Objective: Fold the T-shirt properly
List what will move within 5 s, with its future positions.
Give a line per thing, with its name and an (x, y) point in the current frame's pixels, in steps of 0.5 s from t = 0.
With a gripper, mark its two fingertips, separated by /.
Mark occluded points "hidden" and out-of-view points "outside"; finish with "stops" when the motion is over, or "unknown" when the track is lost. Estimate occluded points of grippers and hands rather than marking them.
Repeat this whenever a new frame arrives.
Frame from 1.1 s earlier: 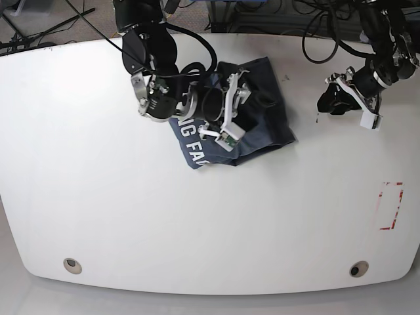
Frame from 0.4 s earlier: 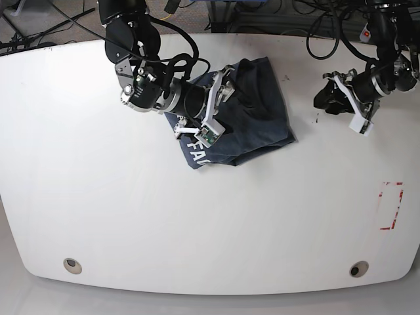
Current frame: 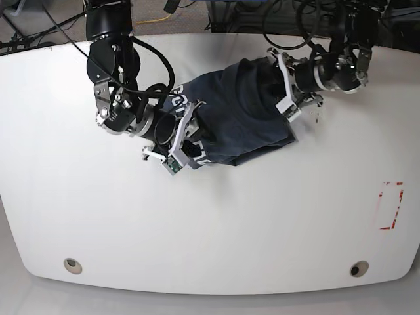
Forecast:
dark blue T-shirt with white lettering: (230, 113) (230, 113) (230, 112) (236, 118) (238, 119) (239, 120) (241, 123) (255, 129) (270, 128) (264, 128) (344, 127)
robot's left gripper: (267, 97)/(258, 88) (242, 86)/(234, 76) (271, 112)/(262, 103) (297, 153)/(288, 144) (293, 118)/(284, 108) (258, 84)/(251, 74) (287, 123)/(278, 114) (314, 162)/(305, 152) (306, 161)/(286, 148) (287, 136)/(265, 128) (377, 142)/(356, 141)
robot's right gripper: (211, 145)/(197, 155) (196, 171)/(191, 174) (189, 154)/(184, 156) (188, 138)/(183, 141) (185, 155)/(180, 159) (184, 152)/(179, 155) (188, 131)/(183, 134) (221, 101)/(217, 104) (228, 93)/(223, 98) (213, 106)/(208, 110) (206, 111)/(201, 115)

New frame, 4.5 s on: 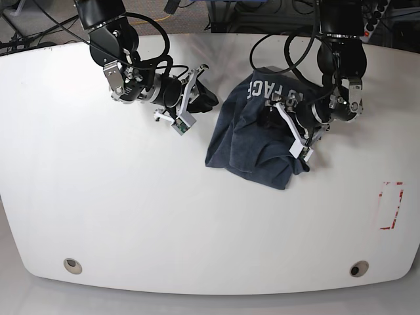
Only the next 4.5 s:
dark blue T-shirt with white lettering: (264, 128) (344, 127) (395, 123) (401, 119) stops
robot's left gripper: (287, 136)/(265, 128) (377, 142)/(356, 141) outside/(411, 125) (402, 149)/(383, 141) (348, 151)/(325, 147) (321, 98)/(296, 94) (315, 19)/(292, 14) outside outside outside
robot's right gripper: (213, 106)/(208, 110) (206, 111)/(201, 115) (208, 112)/(203, 117) (202, 121)/(197, 126) (158, 149)/(152, 152) (142, 108)/(136, 111) (141, 53)/(135, 55) outside outside outside

